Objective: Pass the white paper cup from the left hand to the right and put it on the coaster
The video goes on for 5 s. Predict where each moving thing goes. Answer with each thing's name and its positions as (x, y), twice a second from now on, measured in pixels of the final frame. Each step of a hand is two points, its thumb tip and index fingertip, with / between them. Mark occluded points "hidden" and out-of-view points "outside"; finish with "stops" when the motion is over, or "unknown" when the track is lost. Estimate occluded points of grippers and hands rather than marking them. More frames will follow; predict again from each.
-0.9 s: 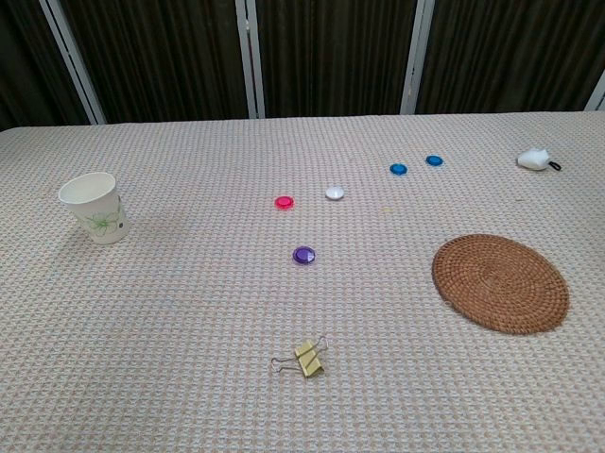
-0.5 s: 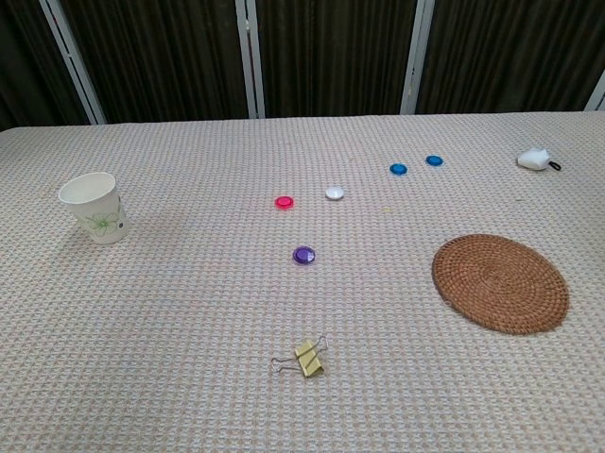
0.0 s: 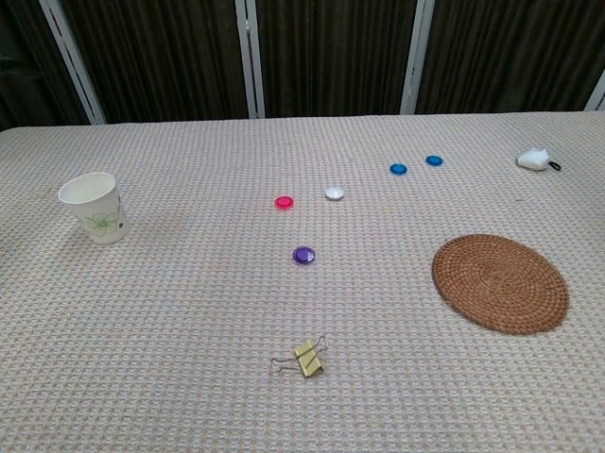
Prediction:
white paper cup: (96, 208) (96, 208) (101, 205) (139, 199) (259, 224) (279, 264) (277, 266) (276, 267) (276, 267) (277, 268) (292, 261)
left robot hand: outside (65, 210)/(112, 128) (94, 213)/(124, 164) (136, 206)/(153, 166) (254, 234)/(282, 191) (263, 281)/(336, 201) (132, 173)/(180, 59) outside outside outside outside
right robot hand: outside outside outside outside outside outside outside (581, 243)/(490, 133) (425, 271)/(326, 174) (305, 299)/(211, 230) (309, 285)/(258, 244)

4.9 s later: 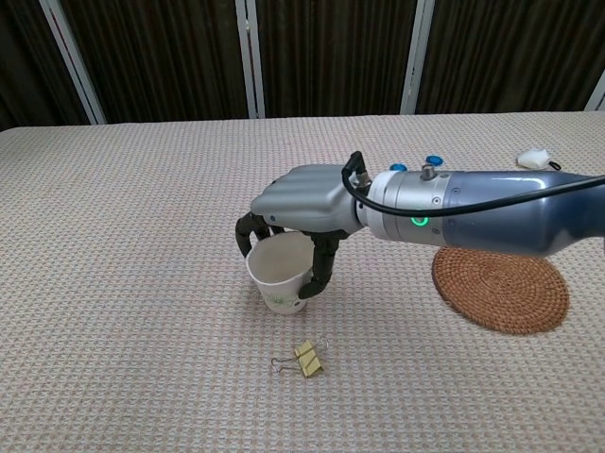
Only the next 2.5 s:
white paper cup: (282, 272) (335, 217) (487, 234) (527, 249) (524, 251) (519, 249)
right robot hand: (300, 296)/(248, 257) (348, 239)/(300, 194) (496, 255)/(448, 211) (536, 271)/(487, 225) (538, 261)/(474, 180) outside

